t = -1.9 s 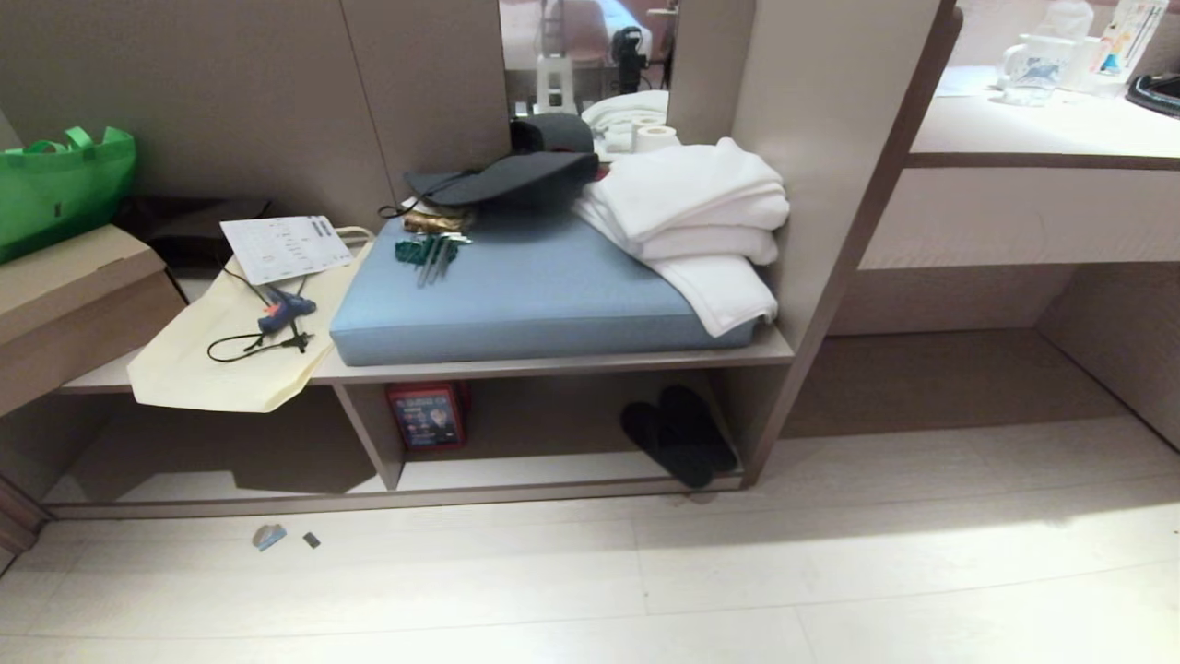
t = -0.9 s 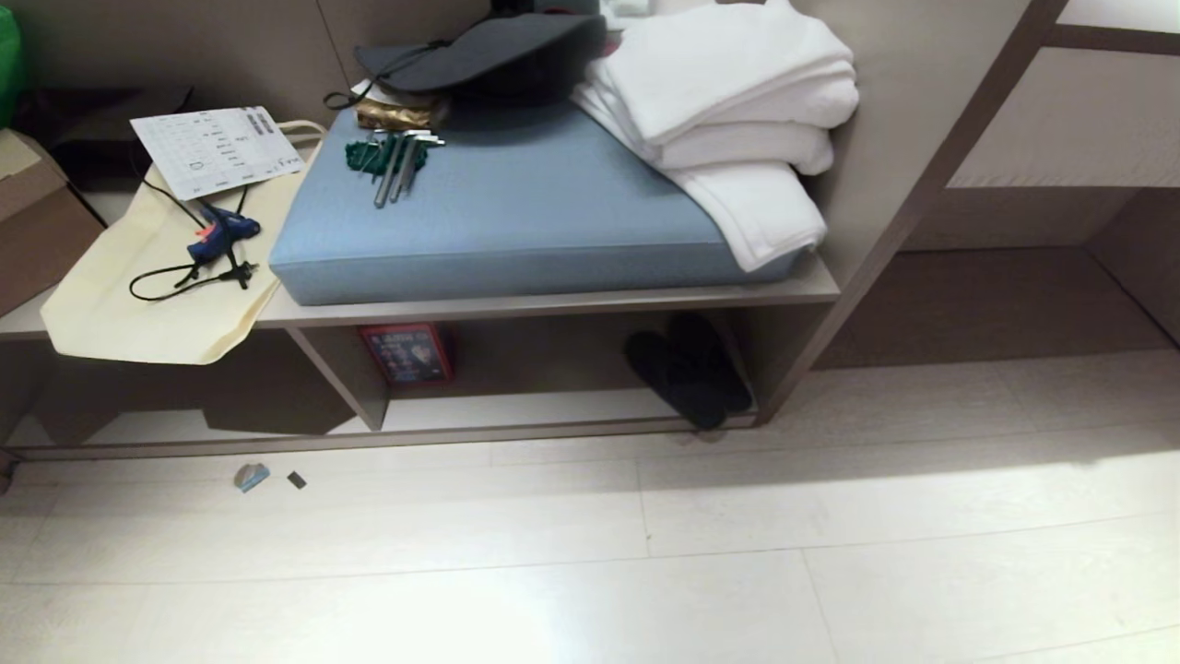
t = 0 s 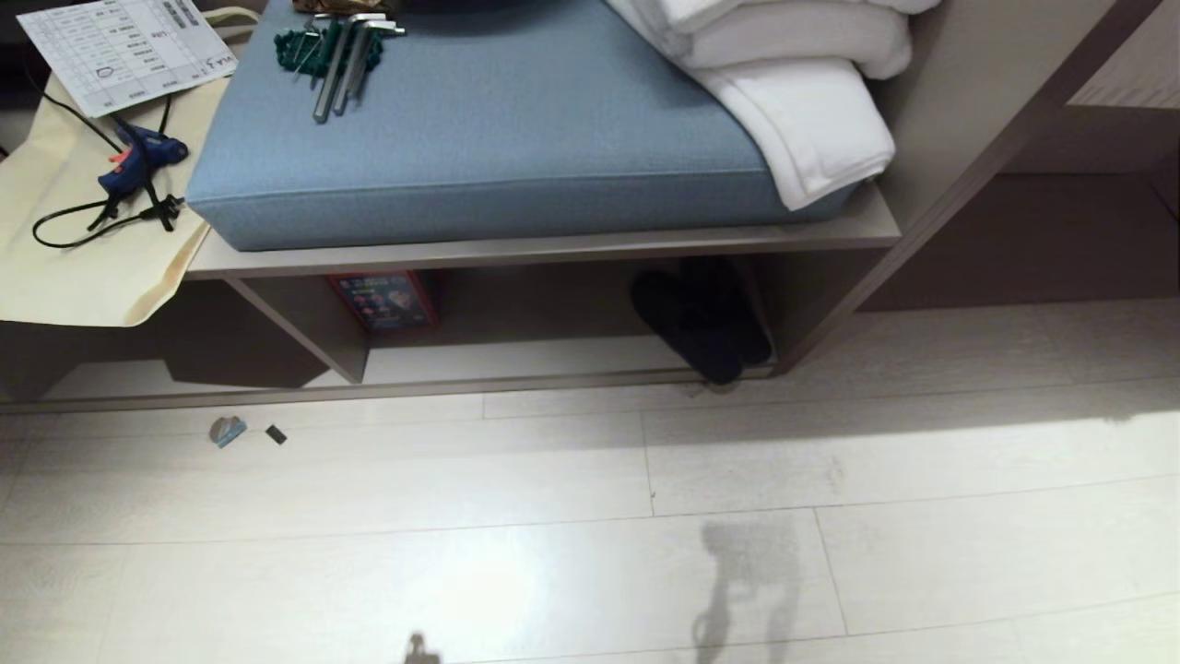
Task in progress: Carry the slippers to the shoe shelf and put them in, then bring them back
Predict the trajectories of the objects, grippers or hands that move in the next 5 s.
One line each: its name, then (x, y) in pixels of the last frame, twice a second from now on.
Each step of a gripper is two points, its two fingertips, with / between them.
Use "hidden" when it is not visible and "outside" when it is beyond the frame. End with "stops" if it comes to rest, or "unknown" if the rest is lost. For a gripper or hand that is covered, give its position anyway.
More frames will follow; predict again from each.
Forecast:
dark gray slipper: (686, 326) (696, 294) (707, 258) (722, 218) (741, 173) (767, 118) (801, 65) (828, 37) stops
dark gray slipper: (726, 308) (740, 273) (756, 236) (775, 195) (804, 148) (842, 90) (892, 41) (933, 22) stops
robot's right gripper: outside outside outside outside outside outside outside outside outside (1147, 364)/(1150, 362) (989, 208)/(1032, 191)

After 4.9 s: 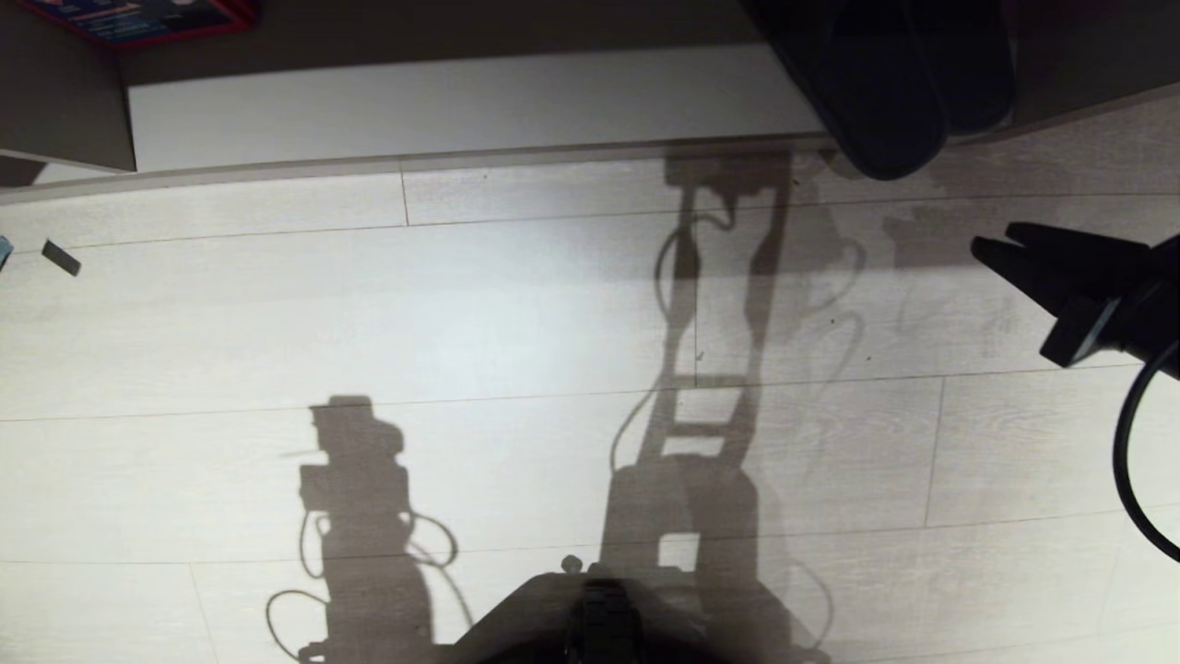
dark gray slipper: (828, 37) (828, 37) (828, 37) (828, 37) (828, 37) (823, 38) (808, 44) (806, 48) (822, 60) (833, 105) (864, 161)
dark gray slipper: (933, 22) (933, 22) (933, 22) (933, 22) (933, 22) (931, 22) (920, 24) (920, 26) (937, 31) (950, 49) (978, 68)
robot's right gripper: (1002, 226)/(1036, 212) (960, 118)/(1055, 81) (922, 66)/(1038, 22) (890, 30)/outside (865, 1)/outside outside outside outside outside (852, 6)/(856, 5) (904, 69)/(908, 67)

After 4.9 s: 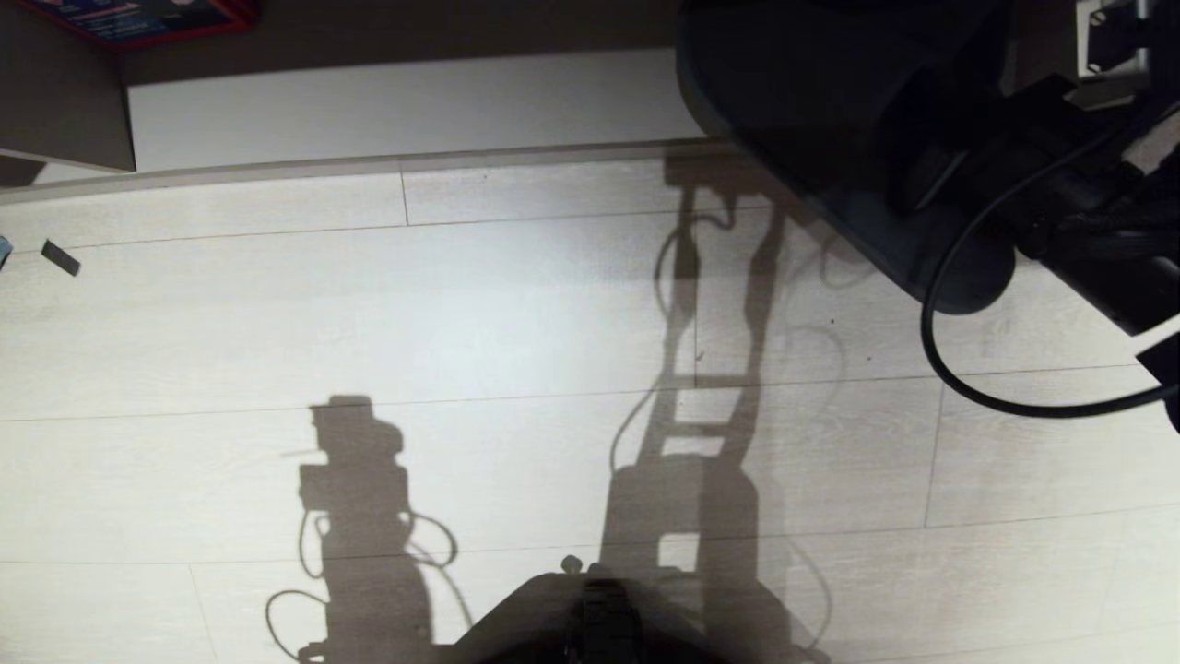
dark gray slipper: (843, 144) (999, 271) (1134, 365) (1156, 400) (1128, 599) (1084, 627) (1067, 638) stops
dark gray slipper: (962, 65) (1077, 92) (1149, 162) hidden (1176, 439) (1162, 541) (1155, 579) stops
robot's right gripper: (894, 56)/(898, 55) (1042, 155)/(1045, 153) outside outside outside outside outside stops

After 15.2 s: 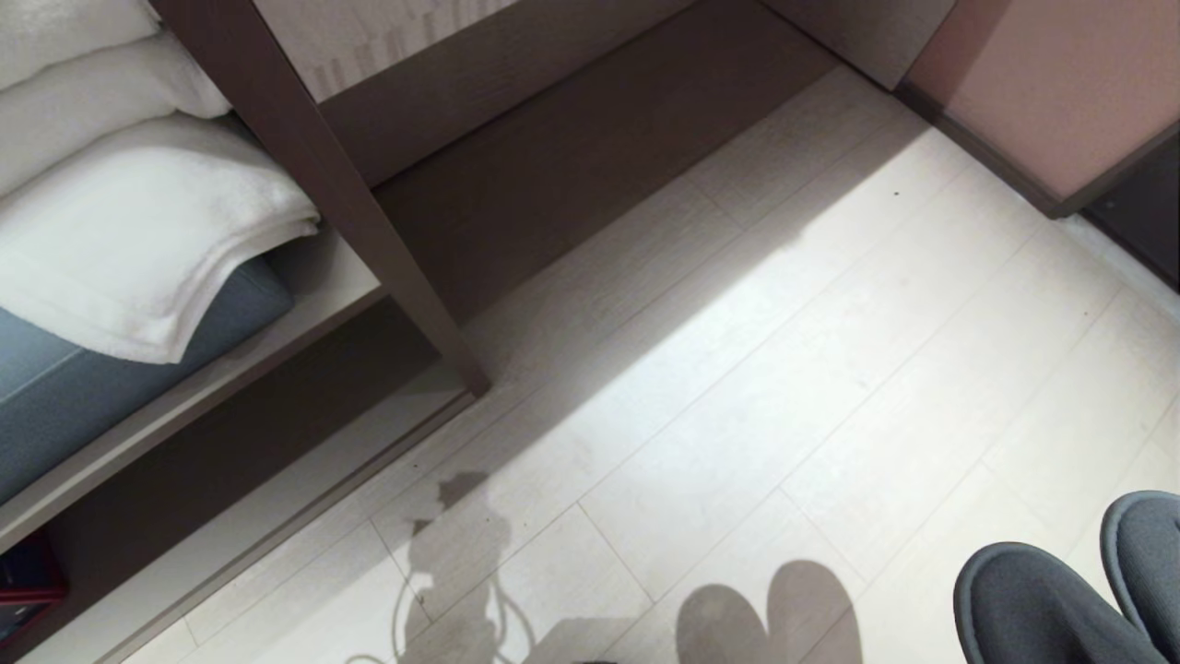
dark gray slipper: (1064, 638) (1064, 638) (1064, 638) (1062, 638) (1061, 639) (1061, 640) (1064, 633) (1057, 590) (961, 440) (799, 312) (712, 301)
dark gray slipper: (1154, 581) (1154, 581) (1154, 581) (1154, 581) (1154, 581) (1152, 581) (1152, 561) (1135, 480) (1025, 338) (855, 237) (780, 240)
robot's right gripper: outside outside outside outside outside outside outside outside (991, 327)/(994, 324) (791, 229)/(793, 227) (722, 239)/(724, 237)

